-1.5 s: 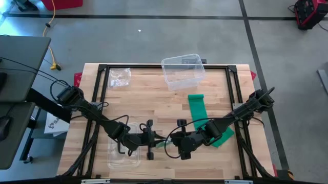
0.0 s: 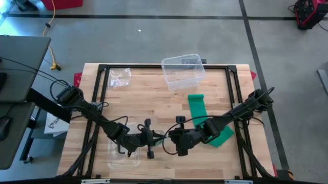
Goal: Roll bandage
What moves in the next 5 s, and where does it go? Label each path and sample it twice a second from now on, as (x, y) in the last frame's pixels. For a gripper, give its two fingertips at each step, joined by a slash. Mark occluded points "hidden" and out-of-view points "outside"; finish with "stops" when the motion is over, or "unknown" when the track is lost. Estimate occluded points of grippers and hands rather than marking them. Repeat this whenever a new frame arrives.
bagged green bandage roll: (162, 139) (159, 139) (156, 139) hidden hidden (152, 123) stops
robot's left gripper: (166, 137)/(166, 137) (162, 137)/(162, 137) (162, 137)/(162, 137) (160, 115)/(160, 115) (159, 121)/(160, 124) (144, 117)/(146, 124) (142, 90)/(146, 97) (155, 88)/(157, 95) (159, 93)/(160, 101) (161, 96)/(161, 103) (161, 99)/(161, 107)
robot's right gripper: (169, 135)/(169, 135) (171, 135)/(171, 135) (173, 135)/(173, 134) (189, 131)/(188, 124) (181, 117)/(182, 111) (179, 107)/(180, 101) (177, 106)/(178, 100) (191, 116)/(191, 110) (197, 102)/(198, 97) (196, 99)/(197, 95) (197, 99)/(197, 99)

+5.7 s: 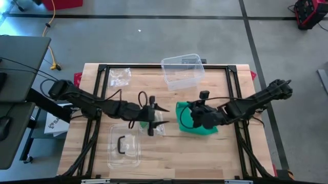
green bandage strip: (194, 120) (192, 120) (191, 120) (190, 119) (190, 119) (189, 119) (188, 119) (174, 111) (166, 121) (178, 151) (182, 140)
robot's left gripper: (169, 111)/(169, 120) (176, 107)/(178, 115) (177, 103)/(179, 110) (176, 104)/(178, 112) (179, 104)/(181, 111) (181, 102)/(183, 109) (182, 105)/(182, 106) (162, 90)/(162, 90) (155, 124)/(155, 124) (169, 138)/(169, 138) (177, 116)/(177, 116)
robot's right gripper: (186, 103)/(187, 102) (185, 104)/(185, 103) (185, 103)/(186, 102) (186, 103)/(186, 101) (186, 103)/(186, 101) (186, 105)/(186, 103) (184, 111)/(185, 105) (188, 117)/(188, 108) (193, 136)/(192, 127) (195, 153)/(193, 143) (195, 161)/(195, 152)

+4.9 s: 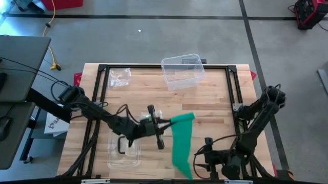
green bandage strip: (182, 143) (180, 126) (179, 127) (179, 130) (179, 130) (179, 131) stops
robot's left gripper: (177, 121)/(177, 121) (175, 104)/(175, 104) (170, 105)/(170, 105) (168, 104)/(169, 105) (168, 104)/(168, 104) (168, 107)/(168, 107) stops
robot's right gripper: (195, 164)/(194, 155) (195, 145)/(196, 138) (192, 145)/(194, 140) (194, 159)/(193, 154) (196, 168)/(194, 163) (196, 160)/(195, 154) (194, 155)/(192, 150) (196, 160)/(195, 156) (195, 161)/(192, 153) (198, 167)/(195, 160) (195, 160)/(193, 156)

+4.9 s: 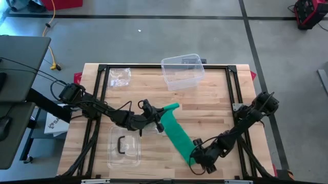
green bandage strip: (177, 133) (177, 133) (177, 134) (181, 148) (184, 160) (188, 162) (188, 170) (186, 160) (184, 154) (182, 161) (175, 170)
robot's left gripper: (167, 109)/(168, 109) (167, 110)/(168, 110) (167, 110)/(167, 110) (164, 113)/(165, 113) (169, 134)/(169, 135) (166, 138)/(166, 138) (164, 150)/(164, 150) outside outside outside outside
robot's right gripper: (196, 162)/(194, 158) (197, 163)/(195, 159) (195, 161)/(194, 160) outside outside outside outside (206, 120)/(206, 120) (201, 113)/(201, 113) (197, 132)/(197, 132) (193, 145)/(193, 138)

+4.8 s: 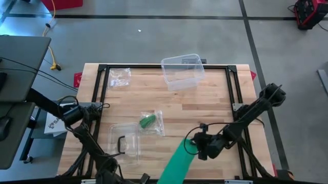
green bandage strip: (178, 165) (170, 177) (186, 173) (184, 146) (171, 129) (166, 122) (166, 124) (166, 126) (172, 130) (174, 129) (144, 98)
robot's left gripper: outside outside (184, 173)/(184, 174) (191, 126)/(191, 127) (167, 103)/(167, 103) (161, 98)/(161, 98) (160, 101)/(160, 102) (161, 104)/(161, 105) (159, 113)/(159, 113) (151, 105)/(151, 106) (147, 103)/(147, 103)
robot's right gripper: (190, 143)/(190, 140) (197, 153)/(197, 144) (217, 183)/(214, 172) (205, 162)/(205, 153) (204, 151)/(204, 143) (195, 163)/(192, 155) (180, 154)/(176, 147) (174, 152)/(174, 152) (184, 143)/(184, 143) (218, 179)/(218, 179) outside

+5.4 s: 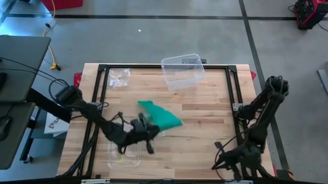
green bandage strip: (161, 116) (178, 134) (178, 134) (175, 131) (172, 131) (175, 135) (186, 133) (176, 125) (177, 129) (179, 130) (182, 130)
robot's left gripper: (165, 125)/(165, 125) (182, 137)/(182, 137) (182, 107)/(182, 108) (168, 102)/(168, 103) (165, 108)/(165, 108) (163, 111)/(163, 112) (155, 105)/(155, 105) (148, 99)/(148, 99) (146, 95)/(146, 95) (149, 106)/(150, 106) (161, 141)/(161, 142)
robot's right gripper: (212, 170)/(212, 170) (215, 160)/(215, 160) (211, 147)/(211, 147) (197, 163)/(195, 157) (182, 159)/(181, 154) (191, 159)/(191, 159) (214, 166)/(214, 166) (205, 153)/(205, 153) (208, 167)/(208, 167) (214, 157)/(214, 157) (215, 95)/(215, 95)

